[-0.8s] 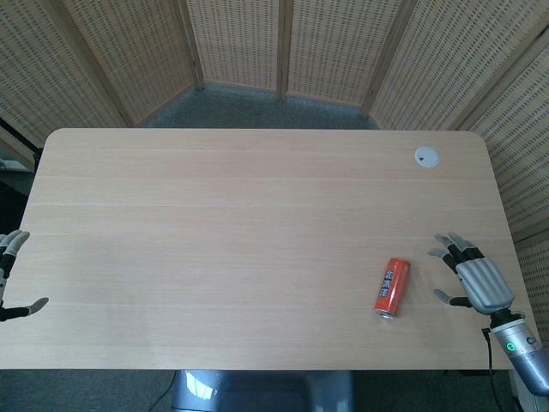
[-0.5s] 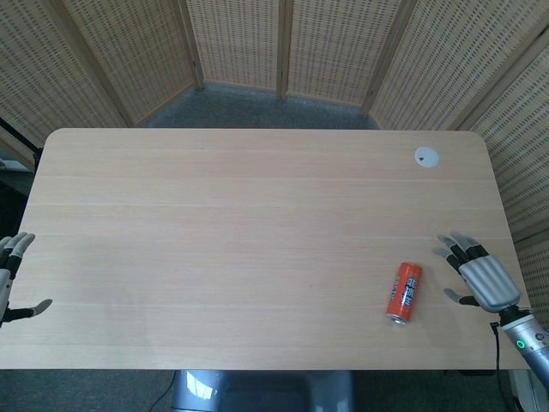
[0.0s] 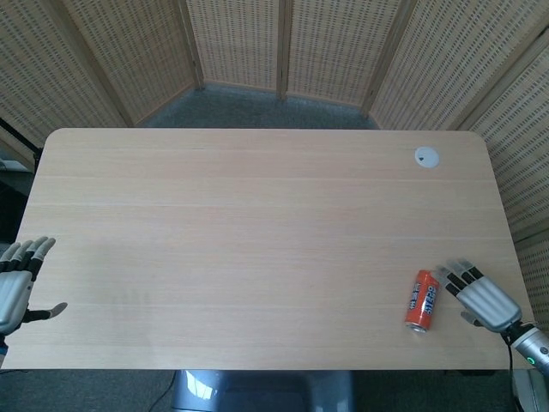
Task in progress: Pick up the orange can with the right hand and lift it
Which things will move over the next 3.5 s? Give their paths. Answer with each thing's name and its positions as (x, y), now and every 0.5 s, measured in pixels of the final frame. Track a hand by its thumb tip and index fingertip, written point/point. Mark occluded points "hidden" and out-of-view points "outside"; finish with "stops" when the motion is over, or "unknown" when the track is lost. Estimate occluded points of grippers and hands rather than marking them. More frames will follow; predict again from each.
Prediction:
orange can: (423, 300) (439, 307) (435, 305) (431, 304) (429, 302) (411, 287) (385, 255) (369, 230)
right hand: (461, 313)/(432, 273) (446, 321)/(419, 288) (438, 321)/(419, 295) (432, 322)/(419, 300) (431, 321)/(416, 297) (416, 307)/(399, 282) (390, 278)/(372, 254) (375, 255)/(356, 229)

